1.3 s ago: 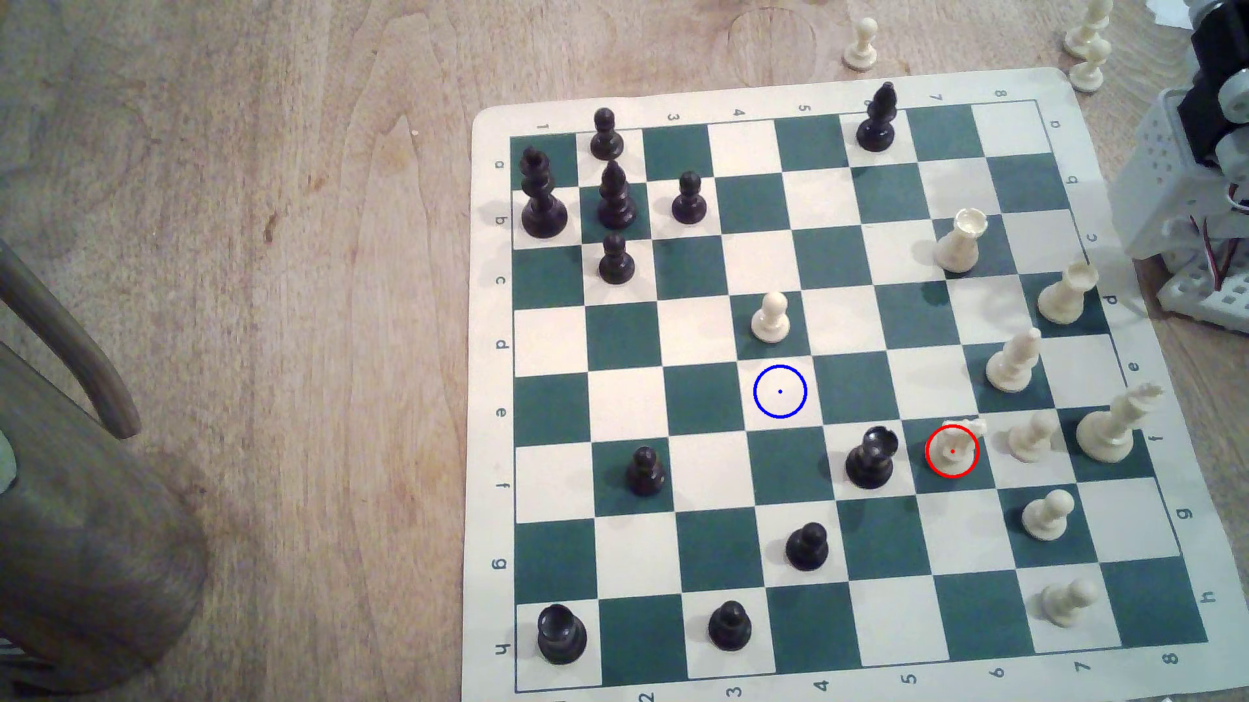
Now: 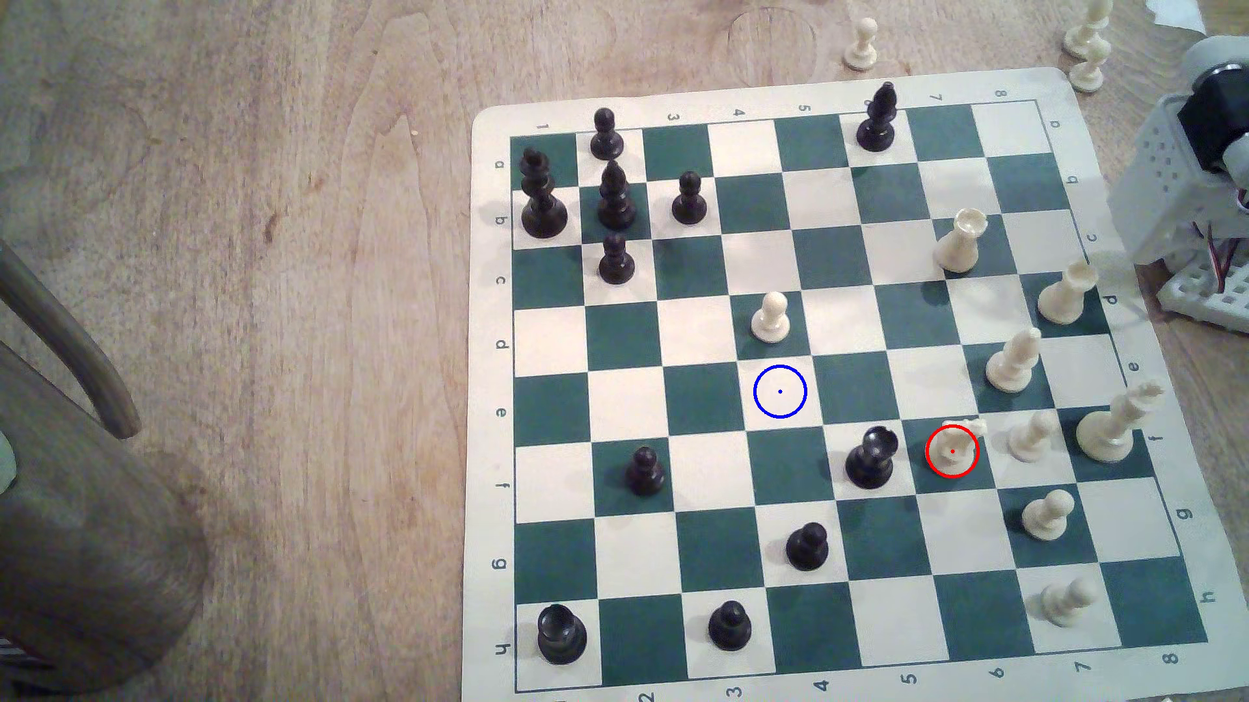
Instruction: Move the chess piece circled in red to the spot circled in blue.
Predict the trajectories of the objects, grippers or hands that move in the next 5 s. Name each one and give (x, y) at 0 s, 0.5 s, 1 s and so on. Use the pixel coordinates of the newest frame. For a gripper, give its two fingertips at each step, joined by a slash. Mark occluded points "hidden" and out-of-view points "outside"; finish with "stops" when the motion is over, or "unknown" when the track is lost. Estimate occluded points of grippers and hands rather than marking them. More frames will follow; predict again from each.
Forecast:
gripper: outside outside (945, 134)/(944, 132) (973, 293)/(957, 262) (964, 349)/(947, 299) (976, 396)/(954, 349) (969, 414)/(951, 372) (1005, 429)/(983, 387) (981, 455)/(960, 413) (954, 462)/(945, 442) (964, 453)/(961, 447)

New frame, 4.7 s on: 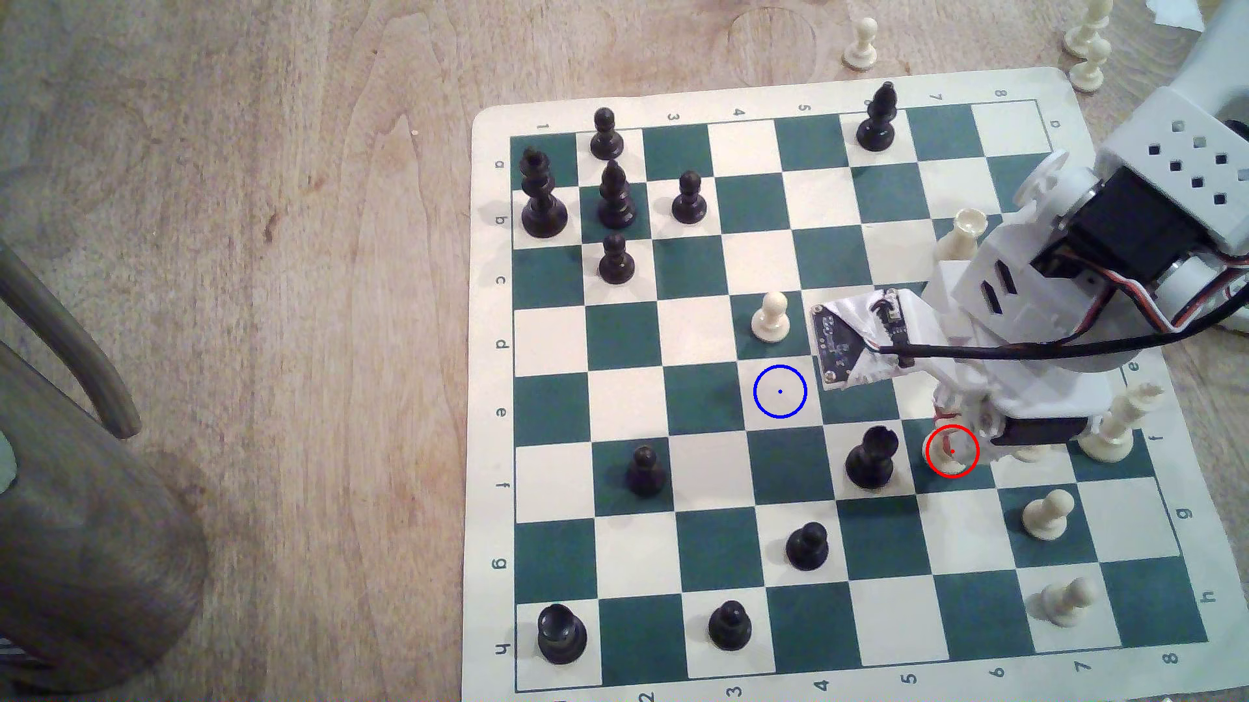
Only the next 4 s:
white knight chess piece: (952, 443) (956, 408) (837, 374) (782, 383) stops
gripper: (955, 462)/(952, 456) (959, 429)/(956, 423) (838, 385)/(837, 379) (782, 400)/(781, 394) (776, 404)/(775, 398) (773, 403)/(764, 353) (813, 369)/(801, 315) (916, 283)/(906, 252) (921, 172)/(921, 171)

